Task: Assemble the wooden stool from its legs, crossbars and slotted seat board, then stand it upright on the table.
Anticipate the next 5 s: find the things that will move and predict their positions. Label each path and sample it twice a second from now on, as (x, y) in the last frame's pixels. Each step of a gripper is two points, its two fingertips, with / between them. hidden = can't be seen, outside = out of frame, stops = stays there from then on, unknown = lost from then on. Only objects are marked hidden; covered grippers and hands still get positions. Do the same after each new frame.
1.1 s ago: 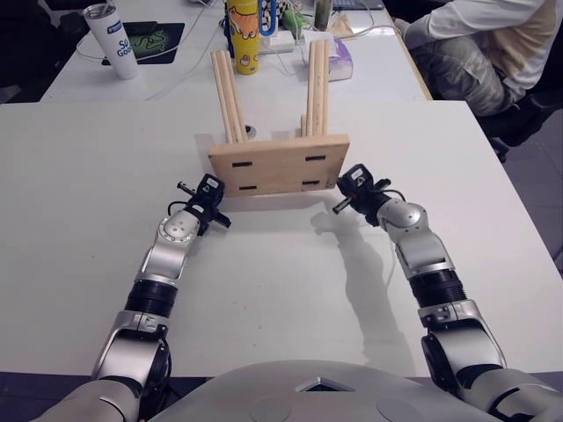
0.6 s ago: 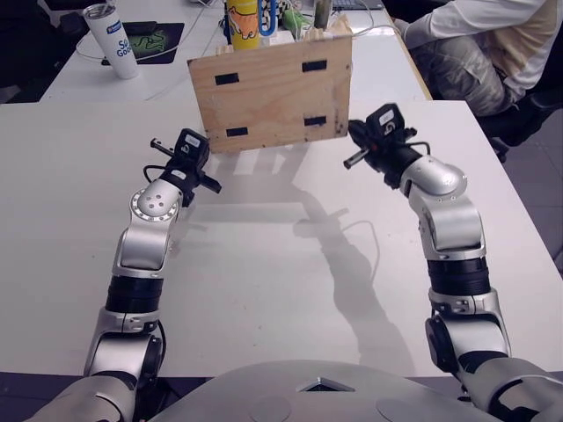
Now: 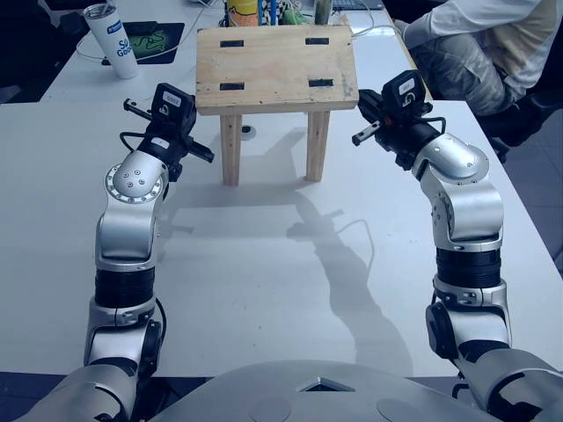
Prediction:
wooden stool: (274, 94) (274, 111) (268, 112) stops
left gripper: (190, 98)/(194, 100) (189, 98)/(194, 100) (182, 155)/(186, 156) (190, 176)/(194, 176) (192, 174)/(196, 174) (194, 174)/(198, 174) (194, 172)/(198, 172) (193, 171)/(196, 171) (194, 167)/(197, 167) (194, 165)/(198, 165) (197, 158)/(200, 158)
right gripper: (358, 94)/(362, 90) (356, 93)/(360, 90) (358, 163)/(362, 161) (369, 169)/(372, 168) (370, 170)/(373, 169) (370, 173)/(374, 172) (369, 174)/(373, 173) (368, 173)/(372, 172) (368, 170)/(371, 169) stops

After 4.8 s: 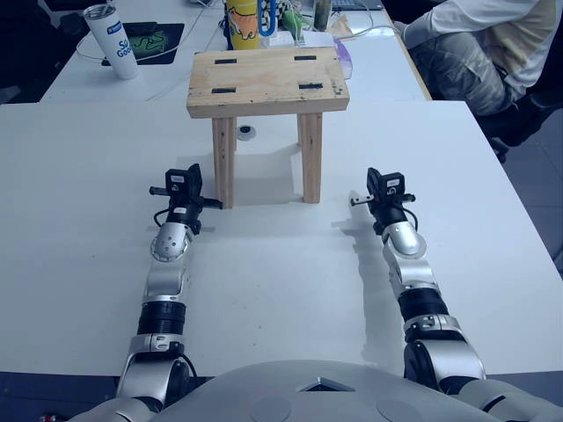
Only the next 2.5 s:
right gripper: (368, 169)/(371, 168) (372, 163)/(376, 162) (373, 159)/(377, 158) (370, 165)/(373, 164) (368, 174)/(371, 174) (366, 182)/(369, 182)

